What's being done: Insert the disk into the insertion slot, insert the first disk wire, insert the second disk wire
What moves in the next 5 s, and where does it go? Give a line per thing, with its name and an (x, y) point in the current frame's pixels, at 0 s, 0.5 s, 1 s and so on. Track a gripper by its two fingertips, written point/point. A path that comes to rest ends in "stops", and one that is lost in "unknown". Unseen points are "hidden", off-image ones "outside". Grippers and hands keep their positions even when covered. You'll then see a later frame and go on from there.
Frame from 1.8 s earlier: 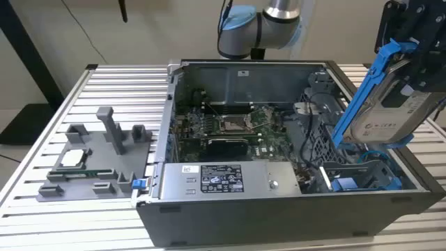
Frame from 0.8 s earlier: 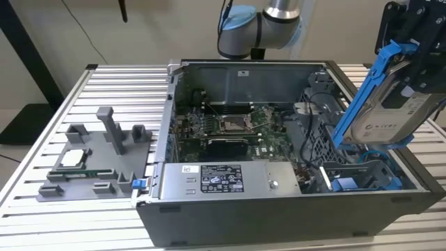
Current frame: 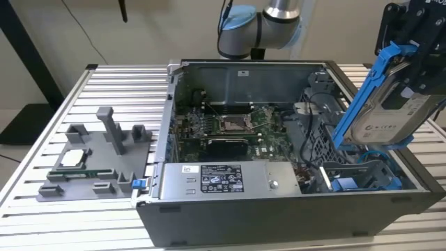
hard disk in blue caddy: (396, 100) (395, 103) (394, 106) (393, 108) (392, 111) (390, 114) (388, 117) (387, 120) (385, 123) (383, 126) (382, 129)
gripper: (384, 102)/(384, 102) (383, 104)/(383, 104) (383, 106)/(383, 106) (382, 109)/(382, 109) (382, 112)/(382, 112) (381, 115)/(381, 115) (380, 117)/(380, 117) (379, 120)/(379, 120) (378, 123)/(378, 123) (376, 126)/(376, 126) (375, 128)/(375, 128)

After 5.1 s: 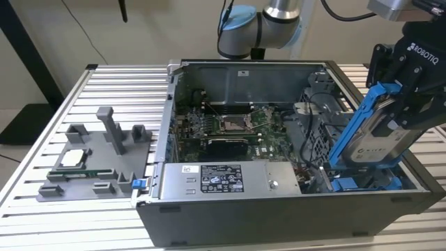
hard disk in blue caddy: (381, 130) (380, 131) (379, 133) (377, 136) (376, 138) (374, 140) stops
gripper: (375, 129)/(375, 129) (373, 131)/(373, 131) (372, 134)/(372, 134) (370, 136)/(370, 136) (369, 138)/(369, 138) stops

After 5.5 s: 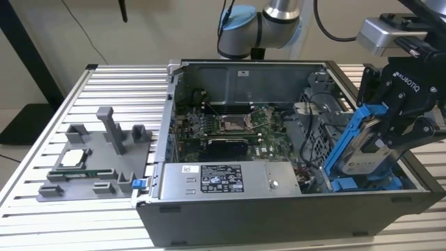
hard disk in blue caddy: (371, 145) (367, 153) (363, 161) (359, 169) (348, 189) stops
gripper: (364, 145)/(364, 145) (361, 149)/(361, 149) (359, 152)/(359, 152) (359, 152)/(359, 152) (350, 127)/(379, 170) (350, 126)/(379, 168) (352, 122)/(382, 164) (354, 117)/(384, 159) (353, 112)/(381, 154) (354, 110)/(382, 152) (350, 108)/(377, 149)

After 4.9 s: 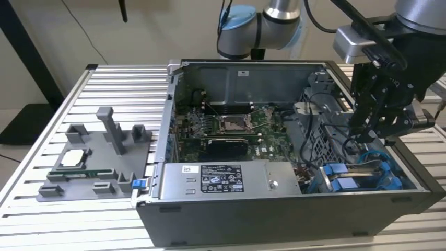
gripper: (351, 109)/(378, 150) (349, 106)/(375, 147) (348, 105)/(374, 144) (348, 108)/(375, 146) (347, 108)/(374, 146) (347, 107)/(373, 146) (346, 107)/(372, 146) (356, 130)/(356, 130) stops

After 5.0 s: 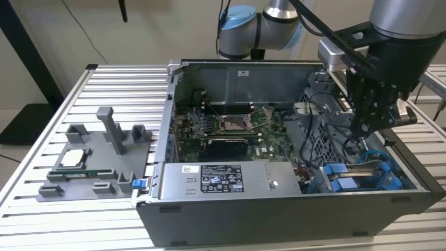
gripper: (359, 132)/(359, 132) (362, 133)/(362, 133) (365, 135)/(365, 135) (367, 136)/(367, 136) (368, 139)/(368, 139) (369, 142)/(369, 142) (371, 145)/(371, 145) (372, 147)/(372, 147) stops

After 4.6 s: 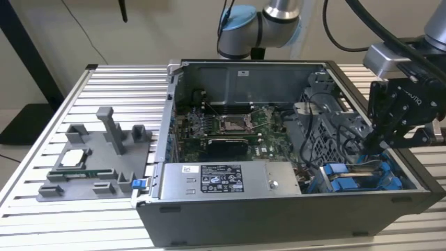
gripper: (372, 149)/(372, 149) (374, 149)/(374, 149) (375, 149)/(375, 149) (373, 151)/(373, 151) (373, 154)/(373, 154) (374, 156)/(374, 156) (374, 158)/(374, 158) (374, 159)/(374, 159) stops

